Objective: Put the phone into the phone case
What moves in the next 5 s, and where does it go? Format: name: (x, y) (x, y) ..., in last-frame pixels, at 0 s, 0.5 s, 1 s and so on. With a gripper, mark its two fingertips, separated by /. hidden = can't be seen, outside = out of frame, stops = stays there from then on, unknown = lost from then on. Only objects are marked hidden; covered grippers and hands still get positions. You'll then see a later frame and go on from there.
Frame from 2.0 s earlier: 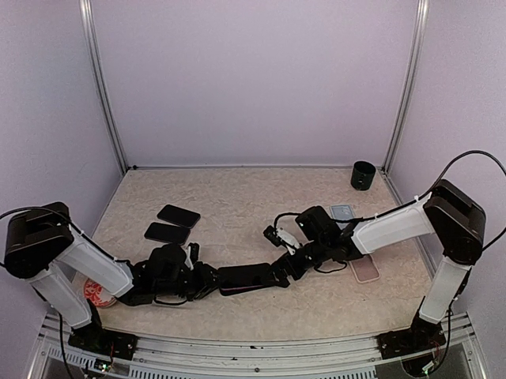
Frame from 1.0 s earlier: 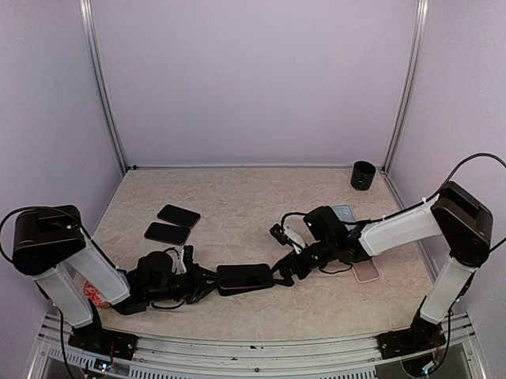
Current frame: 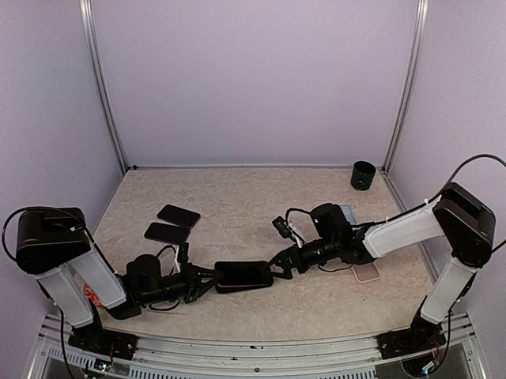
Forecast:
black phone with reddish edge: (243, 274) (245, 269) (249, 268) (253, 268) (255, 268) (256, 268) (260, 267) (265, 266) (268, 272) (268, 277) (268, 277)
black phone case: (244, 278) (246, 273) (250, 272) (254, 271) (256, 271) (257, 270) (261, 269) (265, 267) (268, 272) (268, 278) (268, 278)
robot's left gripper: (221, 276)/(222, 274) (222, 271)/(222, 270) (225, 271)/(226, 270) (229, 271)/(230, 270) (232, 273)/(232, 272) (230, 275)/(231, 272) (224, 268)/(227, 263) (220, 269)/(224, 264) (236, 270)/(239, 266) (244, 273)/(245, 272) (245, 274)/(245, 274)
robot's right gripper: (263, 271)/(276, 263) (263, 272)/(274, 266) (262, 269)/(268, 268) (261, 270)/(265, 271) (262, 274)/(264, 275) (262, 274)/(262, 275) (265, 272)/(265, 272) (272, 269)/(272, 269) (274, 277)/(274, 276) (275, 282)/(275, 282) (276, 284)/(276, 284)

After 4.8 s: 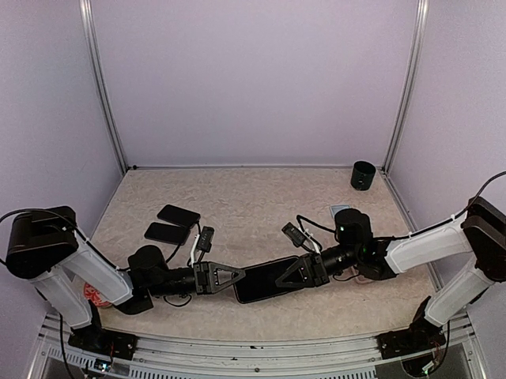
black phone with reddish edge: (268, 279) (268, 274) (268, 270) (268, 266) (268, 267) (268, 269) (269, 271) (268, 273) (268, 276) (273, 281) (275, 277)
black phone case: (268, 280) (268, 275) (268, 270) (268, 267) (268, 267) (268, 269) (269, 271) (268, 273) (268, 276) (273, 281) (275, 277)
robot's left gripper: (245, 274)/(245, 273) (244, 273)/(245, 272) (246, 277)/(247, 275) (250, 280)/(251, 279) (250, 280)/(251, 280) (247, 274)/(248, 274) (241, 261)/(244, 262) (240, 263)/(241, 264) (237, 268)/(237, 269) (237, 263)/(239, 263) (235, 265)/(242, 267)
robot's right gripper: (276, 284)/(276, 283) (275, 282)/(275, 282) (275, 274)/(275, 273) (275, 271)/(275, 270) (277, 270)/(277, 269) (277, 270)/(277, 269) (276, 273)/(276, 272) (276, 276)/(276, 275) (275, 279)/(275, 278) (281, 287)/(281, 286) (283, 280)/(283, 279)

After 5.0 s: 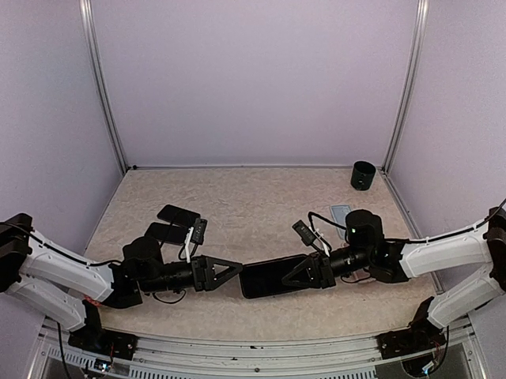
black phone with reddish edge: (275, 276) (273, 269) (273, 264) (274, 262) (271, 263) (268, 260) (262, 247) (248, 213) (241, 192) (238, 187) (225, 193)
black phone case: (275, 276) (273, 269) (273, 264) (274, 262) (271, 263) (268, 260) (262, 247) (248, 213) (241, 192) (238, 187) (225, 193)
robot's left gripper: (235, 265)/(242, 267) (246, 277)/(252, 280) (251, 281)/(252, 282) (252, 279)/(255, 281) (253, 271)/(256, 273) (254, 269)/(255, 269) (248, 255)/(249, 255) (233, 219)/(234, 219) (231, 199)/(232, 197) (232, 192)/(233, 190) (221, 196)/(222, 194)
robot's right gripper: (283, 280)/(283, 279) (280, 271)/(280, 270) (280, 269)/(280, 268) (282, 268)/(282, 267) (279, 268)/(279, 267) (278, 270)/(278, 269) (281, 264)/(281, 259) (292, 245)/(303, 238) (300, 240)/(316, 236) (303, 241)/(321, 238) (301, 243)/(320, 240)

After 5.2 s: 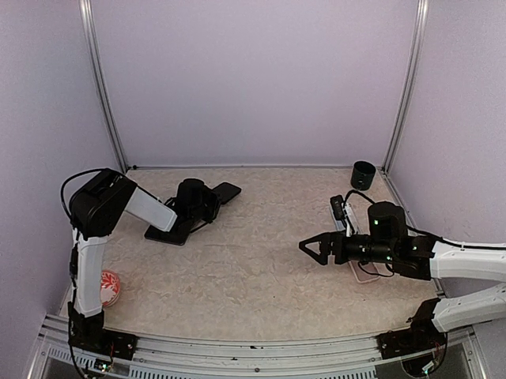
robot's left gripper: (220, 198)/(220, 196) (218, 198)/(218, 195) (224, 203)/(225, 196) (226, 207)/(228, 196) (225, 215)/(227, 204) (227, 218)/(230, 206) (224, 216)/(227, 202) (211, 205)/(220, 188) (160, 212)/(176, 193) (141, 224)/(161, 204) (145, 225)/(165, 207)
robot's right gripper: (301, 244)/(320, 241) (300, 246)/(319, 242) (299, 247)/(318, 243) (300, 248)/(319, 244) (301, 249)/(319, 245) (306, 246)/(323, 243) (317, 248)/(340, 247) (322, 240)/(344, 240) (313, 249)/(335, 247) (314, 249)/(334, 247) (315, 253)/(335, 251)

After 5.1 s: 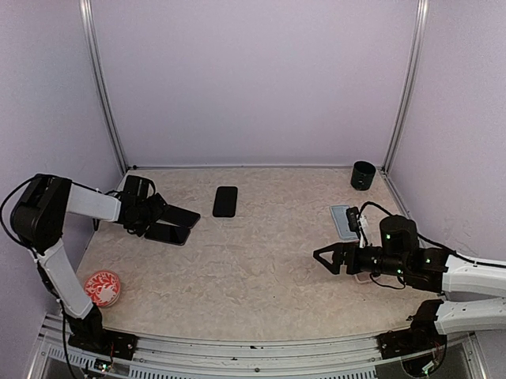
black phone: (167, 233) (171, 234) (186, 239) (205, 247) (224, 254) (240, 259) stops
robot's left gripper: (145, 225)/(165, 207) (150, 224)/(169, 207) (167, 227)/(187, 211) (182, 236)/(202, 221) (201, 244)/(222, 231) (217, 253)/(240, 241) (209, 256)/(234, 246) (192, 264)/(218, 254) (183, 266)/(207, 256) (179, 267)/(202, 256) (179, 262)/(201, 250)
robot's right gripper: (315, 253)/(335, 251) (313, 256)/(333, 254) (311, 257)/(332, 255) (309, 258)/(329, 256) (306, 260)/(327, 258) (307, 258)/(327, 256) (299, 266)/(320, 253) (288, 273)/(301, 245) (266, 273)/(272, 244) (261, 275)/(265, 246) (258, 276)/(260, 250)

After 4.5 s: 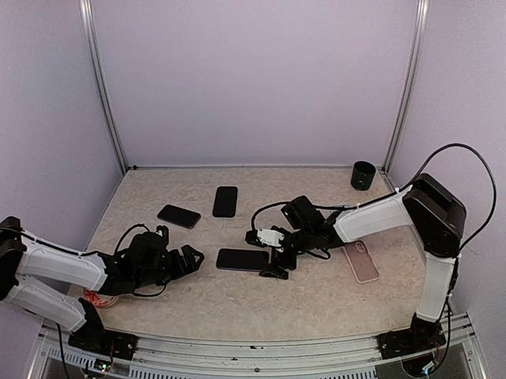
robot's left gripper: (179, 267)/(202, 256) (179, 262)/(201, 250) (179, 261)/(201, 248) (179, 265)/(201, 252) (189, 264)/(209, 252) (201, 262)/(219, 254) (218, 264)/(230, 260) (227, 267)/(235, 265) (233, 267)/(236, 266) stops
robot's right gripper: (261, 275)/(264, 246) (257, 275)/(259, 251) (256, 272)/(258, 252) (262, 275)/(264, 255) (262, 272)/(264, 249) (260, 277)/(261, 251) (260, 282)/(260, 255) (257, 284)/(256, 256) (256, 283)/(256, 255) (257, 282)/(257, 254) (260, 269)/(269, 230)

